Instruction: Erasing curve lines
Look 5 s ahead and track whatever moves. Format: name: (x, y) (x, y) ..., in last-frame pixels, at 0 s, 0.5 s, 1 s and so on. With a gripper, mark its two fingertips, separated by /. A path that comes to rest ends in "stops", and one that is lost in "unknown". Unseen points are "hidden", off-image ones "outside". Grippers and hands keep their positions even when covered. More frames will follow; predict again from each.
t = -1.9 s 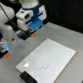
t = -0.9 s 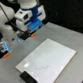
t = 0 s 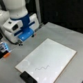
gripper: (22, 45)/(32, 38) (15, 59)/(27, 50) (13, 66)/(25, 56) (14, 71)/(25, 60) (14, 76)/(25, 65) (17, 76)/(27, 65) (19, 78)/(29, 67) (19, 79)/(30, 68) (20, 79)/(30, 69) (22, 79)/(32, 69) (24, 82)/(34, 72)

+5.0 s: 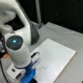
black whiteboard eraser: (29, 78) (29, 78) (29, 78) (29, 78) (29, 78) (29, 78) (29, 78) (29, 78) (29, 78) (29, 78) (28, 76)
gripper: (24, 82)/(34, 72) (25, 82)/(35, 72) (26, 82)/(36, 73) (24, 82)/(35, 74) (24, 82)/(34, 74) (24, 82)/(34, 73) outside/(33, 74) outside/(33, 75) (25, 82)/(32, 76) (26, 82)/(32, 76) (23, 78)/(30, 74)

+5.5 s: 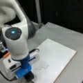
black whiteboard eraser: (27, 74) (29, 69) (30, 66) (32, 65) (32, 66) (31, 67) (32, 68) (33, 69) (35, 69) (36, 69) (39, 68)
gripper: (22, 74)/(29, 69) (22, 68)/(29, 64) (26, 65)/(33, 62) (27, 64)/(34, 61) (27, 65)/(34, 63) (27, 65)/(34, 63) (29, 67)/(35, 64) (30, 67)/(37, 65) (32, 68)/(38, 65) (33, 68)/(39, 65) (35, 67)/(41, 64)

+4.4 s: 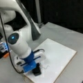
black whiteboard eraser: (36, 69) (38, 68) (40, 67) (43, 67) (45, 66) (47, 65) (50, 65) (52, 64) (54, 64) (53, 65) (48, 67)
gripper: (33, 68)/(39, 65) (35, 67)/(41, 64) (37, 66)/(43, 63) (39, 66)/(45, 63) (42, 65)/(48, 62) (43, 65)/(49, 62) (46, 65)/(51, 61) (49, 64)/(54, 60) (51, 63)/(56, 59) (50, 63)/(56, 60) (45, 67)/(51, 63)

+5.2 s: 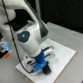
black whiteboard eraser: (46, 68) (40, 65) (34, 69) (30, 73) (29, 76) (28, 78) stops
gripper: (42, 67)/(48, 63) (36, 65)/(42, 61) (29, 70)/(35, 65) (26, 74)/(31, 68) (25, 78)/(30, 72) (24, 82)/(29, 76) (25, 82)/(30, 76) (26, 82)/(31, 76) outside/(32, 75) (22, 82)/(31, 71) (20, 76)/(30, 66)

